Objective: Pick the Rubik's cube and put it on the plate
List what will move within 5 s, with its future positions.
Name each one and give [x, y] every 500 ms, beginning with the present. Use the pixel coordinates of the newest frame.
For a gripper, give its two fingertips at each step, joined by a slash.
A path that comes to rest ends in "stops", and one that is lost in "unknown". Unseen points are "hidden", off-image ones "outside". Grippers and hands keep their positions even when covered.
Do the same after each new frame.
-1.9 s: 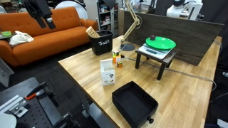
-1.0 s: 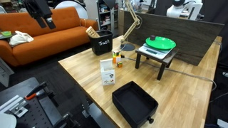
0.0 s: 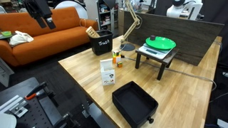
gripper: [53, 27]/[45, 27] [53, 27]/[45, 27] [53, 27]/[45, 27] [53, 27]/[45, 27] [55, 26]/[46, 26] [73, 23]/[63, 24] [78, 25]/[68, 25] [82, 28]/[72, 28] [92, 33]/[82, 32] [93, 33]/[83, 32] [98, 33]/[88, 31]

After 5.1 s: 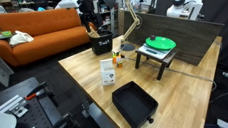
small Rubik's cube: [116, 53] [116, 53] [116, 53] [116, 53] [116, 53] [116, 53] [116, 53] [116, 53] [116, 53] [115, 52] [115, 44]
gripper: [100, 33]/[90, 32] [106, 39]/[97, 36] [106, 39]/[96, 36] [111, 41]/[103, 38] [114, 47]/[106, 43] [114, 46]/[106, 43] [116, 49]/[108, 46] [118, 53]/[111, 49] [117, 54]/[113, 51] [116, 53]/[114, 52] [117, 44]/[114, 43]

